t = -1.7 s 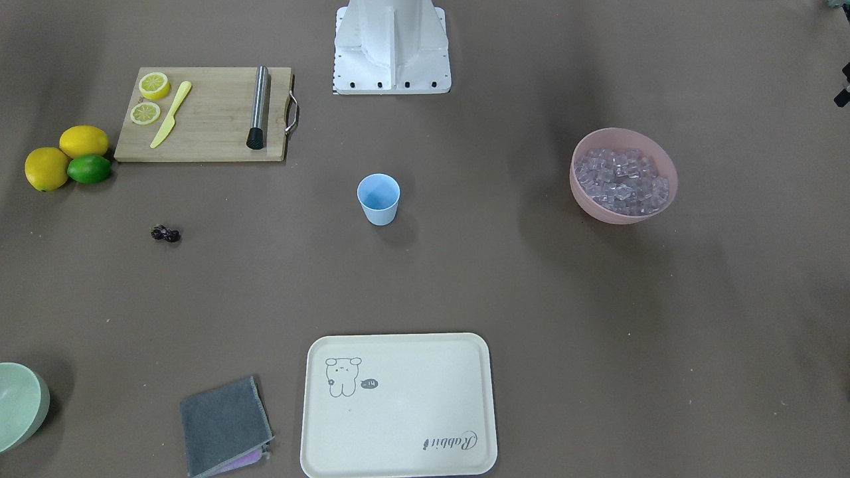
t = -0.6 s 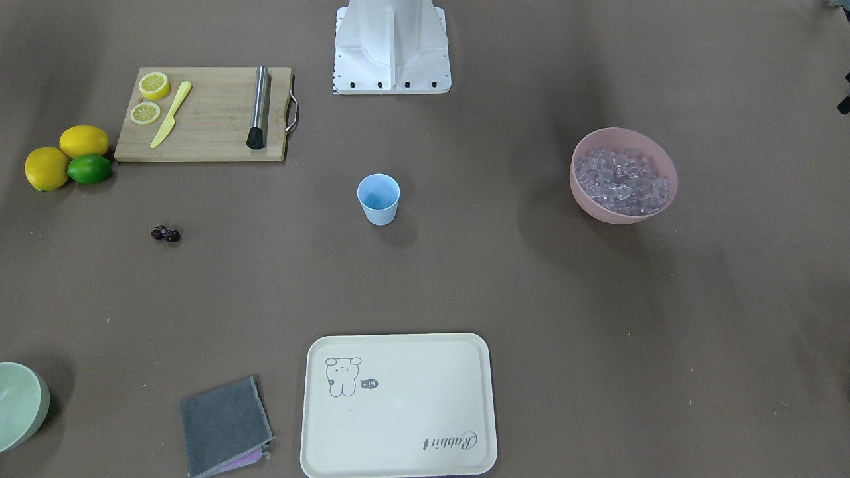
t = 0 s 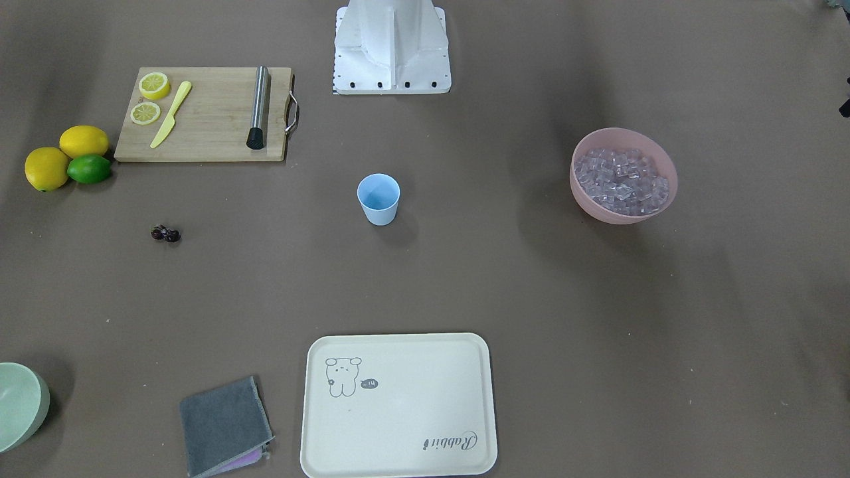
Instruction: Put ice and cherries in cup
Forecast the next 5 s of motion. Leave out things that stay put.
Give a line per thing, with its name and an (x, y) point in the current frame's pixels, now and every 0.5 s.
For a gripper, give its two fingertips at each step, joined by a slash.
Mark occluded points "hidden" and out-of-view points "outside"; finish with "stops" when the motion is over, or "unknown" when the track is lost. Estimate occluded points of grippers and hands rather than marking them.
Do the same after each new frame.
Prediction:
robot's left gripper: outside/(844, 115) outside/(841, 114) (826, 137)/(779, 124) (737, 142)/(694, 135) (685, 141)/(644, 138) (651, 140)/(614, 138) (642, 144)/(606, 139) (642, 157)/(611, 151) (633, 168)/(602, 162) (639, 163)/(610, 158) (635, 161)/(606, 156)

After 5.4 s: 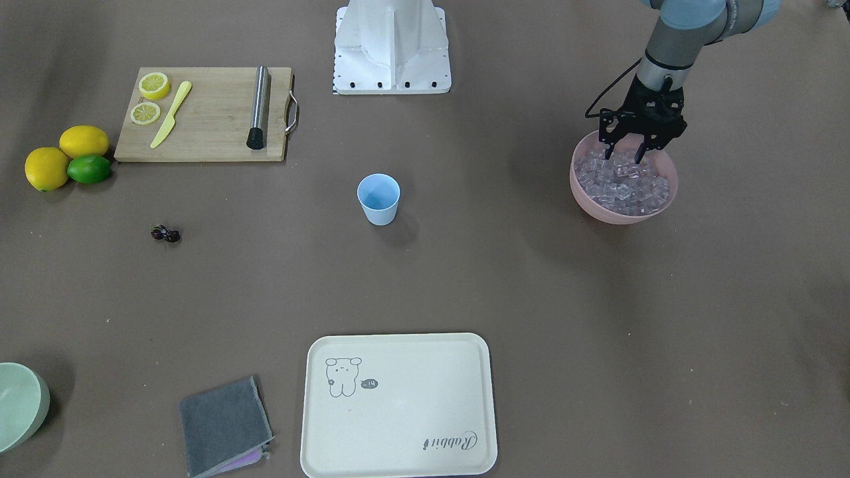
clear ice cube: (622, 165) (622, 165) (622, 165) (622, 161) (623, 152) (598, 149) (546, 151) (456, 164) (404, 177) (394, 190) (383, 203)
robot's left gripper: (635, 161)/(608, 157) (634, 161)/(608, 158) (632, 162)/(611, 159) (628, 163)/(615, 161) (628, 156)/(616, 154) (614, 145)/(601, 142) (530, 151)/(516, 148) (446, 162)/(431, 160) (401, 176)/(387, 175) (391, 181)/(377, 181) (393, 181)/(374, 181)

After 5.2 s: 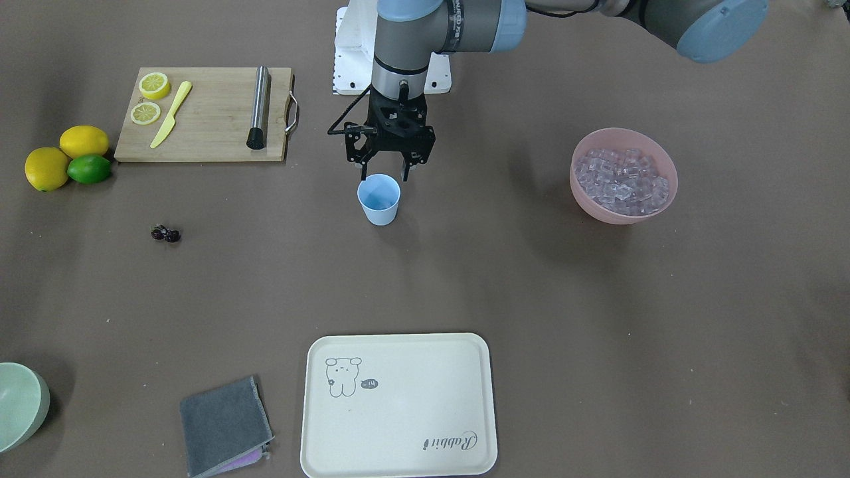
robot's left gripper: (400, 179)/(369, 178) (469, 170)/(428, 164) (559, 165)/(519, 152) (631, 169)/(594, 152) (650, 184)/(614, 168) (638, 183)/(604, 167) (622, 180)/(591, 165) (622, 182)/(594, 168) (620, 180)/(594, 169) (615, 179)/(592, 168) (610, 175)/(598, 169)
robot's right gripper: outside (6, 127)/outside (17, 127)/outside (18, 124)/outside (22, 121)/outside (25, 121)/outside stops

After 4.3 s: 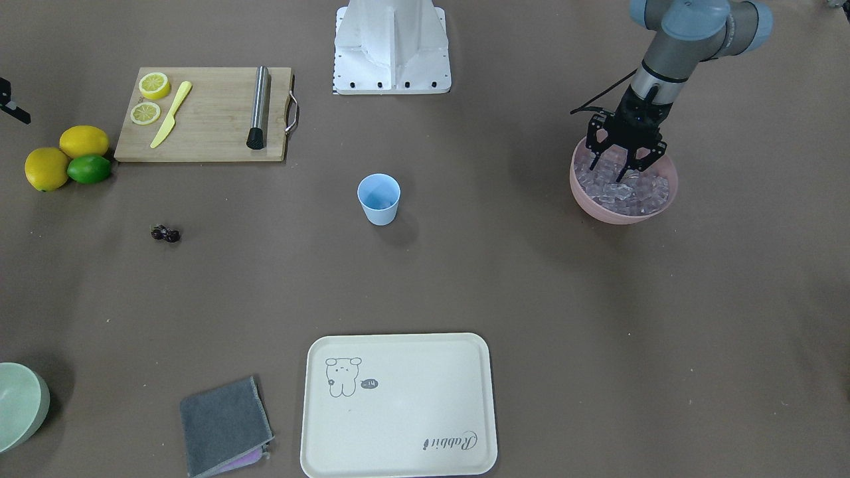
clear ice cube: (604, 175) (605, 168) (606, 162) (575, 154) (507, 152) (432, 162) (401, 168) (388, 174) (377, 178) hidden hidden
robot's left gripper: (616, 179)/(592, 168) (610, 177)/(597, 171) (613, 165)/(601, 159) (591, 151)/(579, 145) (506, 150)/(492, 145) (432, 162)/(418, 159) (398, 168)/(384, 166) (387, 174)/(373, 172) (385, 180)/(371, 178) (401, 177)/(360, 173) (469, 176)/(425, 169)
robot's right gripper: (27, 120)/outside (29, 117)/outside (29, 117)/outside (31, 118)/outside (45, 120)/(3, 153) (55, 121)/(13, 154) (58, 121)/(17, 154) (59, 120)/(19, 153) (60, 119)/(19, 152) (60, 119)/(20, 152) (70, 128)/(28, 159)

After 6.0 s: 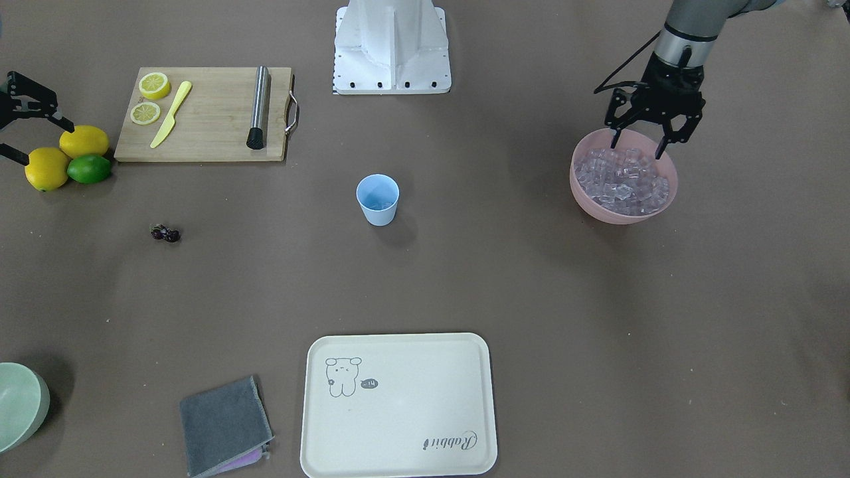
robot's left gripper: (659, 156)/(618, 146) (677, 155)/(640, 145) (666, 157)/(641, 145) (645, 153)/(624, 139) (646, 161)/(628, 147) (649, 165)/(634, 154) (656, 168)/(641, 157) (656, 174)/(641, 163) (659, 173)/(639, 158) stops
robot's right gripper: (71, 129)/(28, 160) (70, 128)/(28, 158) (71, 128)/(29, 158) (71, 124)/(29, 155) (71, 114)/(29, 144) stops

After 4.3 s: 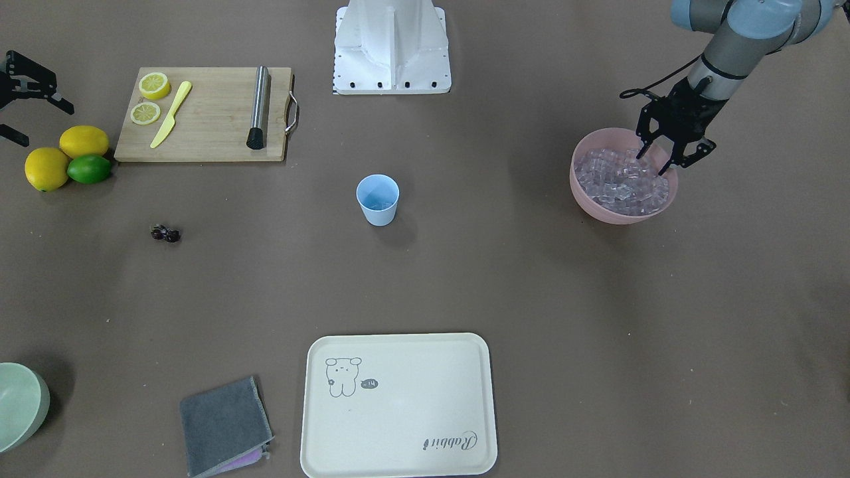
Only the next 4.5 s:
clear ice cube: (641, 167) (641, 167) (641, 167) (640, 167) (639, 167) (618, 163) (593, 157) (549, 155) (467, 162) (385, 169)
robot's left gripper: (660, 172)/(640, 158) (658, 172)/(637, 158) (656, 172)/(637, 158) (655, 171)/(636, 158) (649, 168)/(635, 159) (644, 162)/(636, 157) (633, 147)/(625, 141) (547, 149)/(538, 143) (440, 143)/(430, 139) (380, 165)/(368, 162)

